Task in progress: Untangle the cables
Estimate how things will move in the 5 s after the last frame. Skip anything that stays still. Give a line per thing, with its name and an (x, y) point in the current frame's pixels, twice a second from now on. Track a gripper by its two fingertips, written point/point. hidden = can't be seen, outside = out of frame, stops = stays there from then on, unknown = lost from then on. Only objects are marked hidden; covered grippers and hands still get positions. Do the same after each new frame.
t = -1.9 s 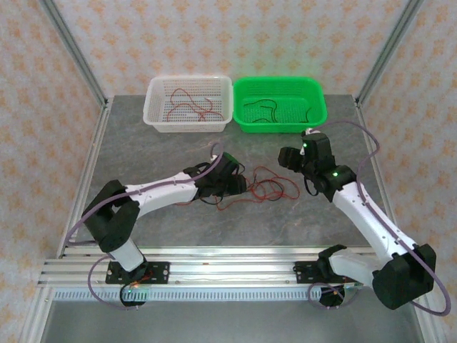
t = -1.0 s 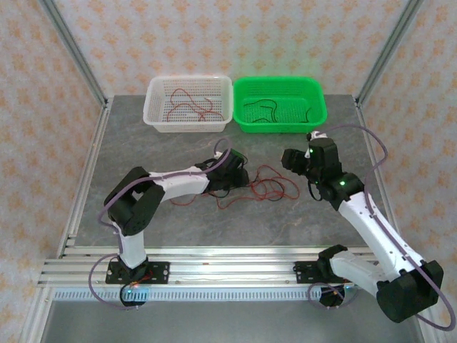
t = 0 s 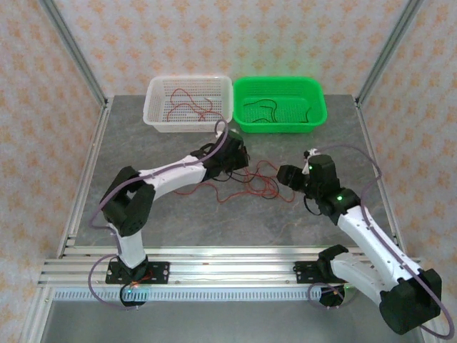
red cable: (260, 179) (253, 169) (252, 150) (239, 127) (218, 101) (203, 85) (193, 76) (191, 89) (192, 104) (196, 108) (197, 108)
robot's left gripper: (244, 158)/(244, 158) (248, 147)/(248, 147) (251, 134)/(251, 134) (247, 113)/(247, 113) (219, 66)/(219, 66) (194, 50)/(194, 50) (192, 47)/(192, 47) (194, 70)/(194, 70) (187, 95)/(187, 95) (188, 103)/(194, 99) (185, 98)/(197, 89)
robot's right gripper: (281, 171)/(294, 175) (266, 168)/(273, 176) (255, 174)/(263, 180) (256, 177)/(263, 182) (258, 179)/(264, 184) (262, 173)/(271, 178) (267, 172)/(276, 177) (270, 174)/(279, 179) (270, 175)/(279, 180) (270, 176)/(280, 181) (270, 181)/(281, 186)

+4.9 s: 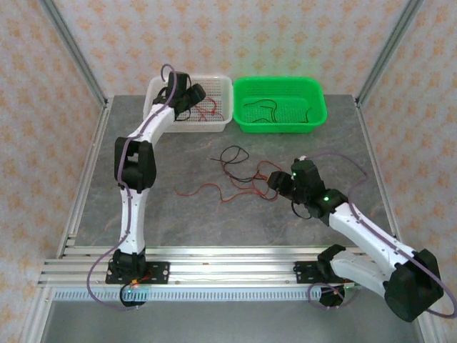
red cable: (247, 180) (247, 180) (247, 180) (247, 180) (246, 174) (250, 161) (253, 144) (241, 123) (228, 100) (215, 81) (212, 94)
robot's left gripper: (186, 101)/(199, 92) (169, 96)/(184, 87) (161, 118)/(177, 109) (167, 124)/(184, 117) (172, 132)/(189, 125) (198, 152)/(215, 151) (227, 162)/(243, 168) (212, 156)/(231, 162) (182, 157)/(208, 161) (175, 161)/(200, 161) (175, 160)/(199, 160)
robot's right gripper: (271, 179)/(282, 184) (253, 187)/(267, 190) (245, 182)/(256, 182) (255, 181)/(256, 181) (256, 173)/(256, 173) (270, 136)/(270, 136) (265, 127)/(265, 127) (253, 94)/(253, 94) (231, 73)/(232, 73) (213, 52)/(213, 52) (206, 65)/(206, 65)

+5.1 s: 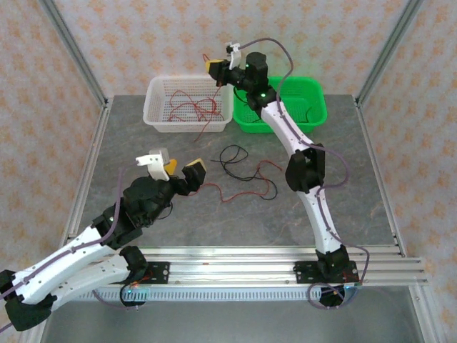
red cable: (212, 97) (202, 71) (203, 68) (205, 114) (210, 135) (215, 118) (204, 74) (205, 81) (206, 98) (208, 111) (211, 110)
robot's left gripper: (176, 160)/(200, 160) (177, 159)/(201, 159) (176, 159)/(200, 159) (160, 160)/(186, 155) (147, 152)/(173, 143) (143, 152)/(170, 143) (139, 153)/(165, 143) (138, 154)/(164, 144) (137, 155)/(162, 145) (142, 155)/(168, 146) (143, 156)/(169, 146)
robot's right gripper: (206, 65)/(206, 65) (206, 31)/(206, 31) (210, 16)/(210, 16) (180, 76)/(180, 76) (206, 127)/(206, 127) (214, 71)/(215, 71) (193, 27)/(193, 27) (199, 44)/(199, 44) (199, 85)/(199, 85) (189, 112)/(189, 112) (199, 104)/(199, 104)

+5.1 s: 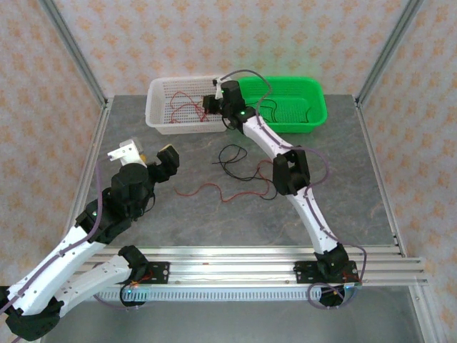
red cable: (232, 186) (232, 186) (232, 186) (232, 186) (232, 186) (232, 186) (232, 186) (232, 186) (231, 184) (230, 182) (227, 176)
black cable: (250, 177) (250, 177) (250, 177) (250, 177) (250, 177) (250, 177) (251, 177) (252, 175) (253, 167) (254, 154) (253, 139)
robot's left gripper: (144, 156)/(169, 147) (145, 156)/(170, 147) (152, 158)/(177, 149) (180, 169)/(202, 164) (213, 184)/(229, 181) (229, 179)/(242, 174) (232, 172)/(241, 168) (241, 167)/(241, 167) (247, 148)/(247, 148) (251, 139)/(251, 139) (249, 130)/(249, 130)
robot's right gripper: (203, 101)/(203, 101) (199, 95)/(205, 96) (201, 93)/(208, 93) (233, 92)/(243, 92) (269, 129)/(279, 130) (279, 138)/(290, 139) (283, 143)/(294, 145) (285, 153)/(295, 155) (277, 166)/(286, 170) (272, 162)/(280, 168) (262, 171)/(267, 175)

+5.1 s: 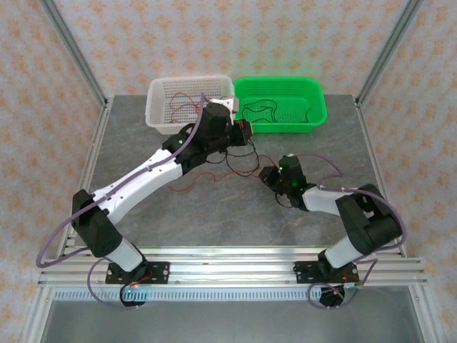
red cable: (226, 174) (227, 180) (229, 183) stops
black cable: (252, 136) (258, 115) (264, 80) (267, 81) (268, 85) (266, 93) (263, 101) (260, 107) stops
robot's left gripper: (249, 127)/(249, 127) (250, 97)/(250, 97) (254, 62)/(254, 62) (259, 62)/(259, 62) (265, 81)/(265, 81) (256, 97)/(265, 98) (253, 93)/(269, 97) (238, 79)/(257, 82) (203, 113)/(222, 113) (180, 123)/(199, 122) (171, 126)/(190, 124)
robot's right gripper: (261, 173)/(265, 176) (263, 182)/(263, 182) (265, 175)/(275, 182) (280, 176)/(292, 184) (282, 183)/(295, 191) (282, 184)/(295, 192) (282, 184)/(295, 192) (270, 179)/(283, 186) (245, 168)/(257, 176) (225, 159)/(232, 171) (222, 149)/(225, 163)

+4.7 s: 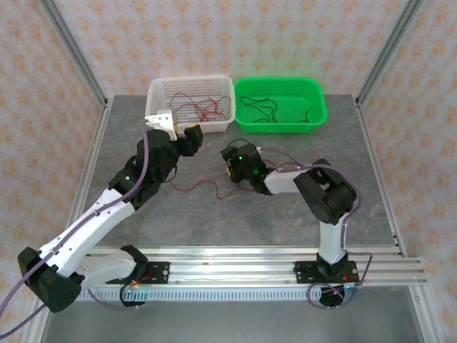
black cable: (240, 156) (240, 155) (240, 153) (240, 152) (239, 153) (237, 152) (235, 151) (232, 127) (245, 89) (270, 82) (278, 97)
robot's left gripper: (176, 126)/(196, 125) (170, 128)/(189, 126) (167, 130)/(187, 128) (165, 133)/(185, 132) (165, 133)/(185, 131) (162, 136)/(182, 134) (161, 136)/(181, 134) (159, 137)/(179, 134) (158, 139)/(177, 136) (161, 146)/(179, 143) (165, 150)/(182, 147)
robot's right gripper: (222, 153)/(227, 167) (222, 146)/(225, 160) (228, 150)/(228, 154) (231, 140)/(234, 147) (235, 151)/(248, 146) (228, 152)/(238, 143) (227, 139)/(227, 139) (228, 93)/(228, 92) (245, 33)/(245, 33) (285, 23)/(285, 24) (288, 63)/(289, 63)

